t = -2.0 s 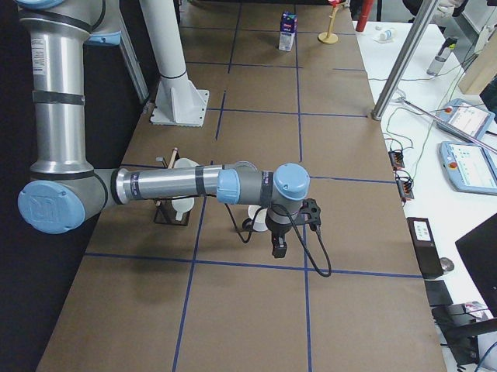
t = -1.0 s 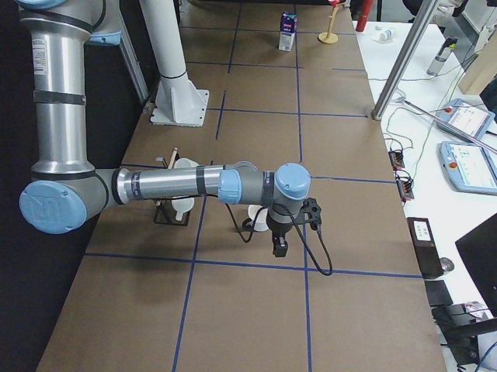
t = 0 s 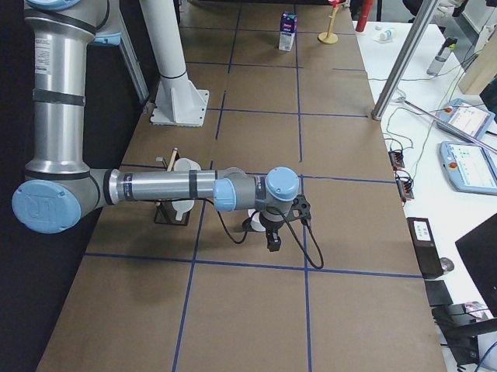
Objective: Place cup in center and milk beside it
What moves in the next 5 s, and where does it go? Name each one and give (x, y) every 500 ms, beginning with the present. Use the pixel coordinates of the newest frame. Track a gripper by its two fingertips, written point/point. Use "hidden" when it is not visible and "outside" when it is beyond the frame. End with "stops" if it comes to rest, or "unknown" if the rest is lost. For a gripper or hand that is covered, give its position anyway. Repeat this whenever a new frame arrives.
white cup with dark handle: (258, 219) (258, 219) (258, 217) (264, 178) (270, 140) (276, 116) (279, 109) (280, 111) (282, 112) hidden hidden
robot's left gripper: outside outside outside outside outside outside outside outside outside (281, 2)/(279, 8) (285, 10)/(282, 17)
robot's right gripper: (265, 222)/(271, 247) (266, 213)/(270, 236) (263, 217)/(266, 233) (269, 206)/(269, 208) (274, 142)/(274, 143) (279, 113)/(279, 114) (281, 110)/(281, 111) (283, 112)/(283, 113) (286, 105)/(288, 114) (297, 111)/(298, 129) (292, 135)/(294, 154)

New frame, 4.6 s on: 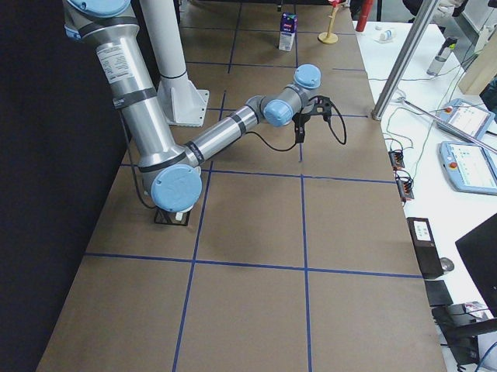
blue and white milk carton: (287, 32) (287, 32) (287, 32) (287, 32) (285, 34) (281, 47) (282, 70) (283, 84) (283, 87) stops
robot's left gripper: (281, 6)/(278, 12) (288, 11)/(284, 19) (292, 15)/(288, 23) (292, 17)/(289, 24) (289, 22)/(288, 25) (287, 25)/(287, 27) (283, 62)/(284, 66) (285, 73)/(286, 77) (285, 73)/(286, 77) (284, 75)/(285, 80) (282, 67)/(284, 77)
robot's right gripper: (297, 120)/(298, 138) (291, 137)/(294, 156) (290, 138)/(292, 157) (289, 139)/(292, 158) (289, 140)/(291, 159) (286, 142)/(288, 161) (284, 145)/(286, 164) stops

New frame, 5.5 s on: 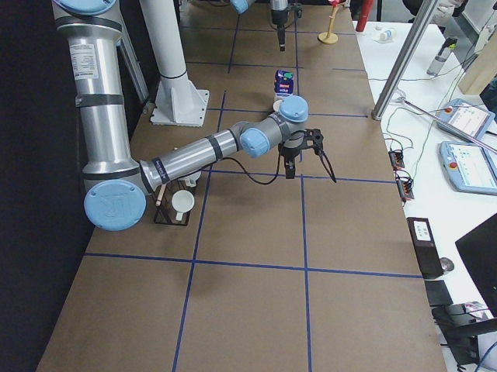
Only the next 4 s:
robot's left gripper: (281, 45)/(282, 53) (287, 15)/(284, 23) outside outside outside stops
robot's right gripper: (286, 155)/(289, 175) (289, 183)/(295, 205) (287, 205)/(296, 230) (285, 211)/(294, 236) (281, 214)/(289, 240) (280, 218)/(287, 244) stops

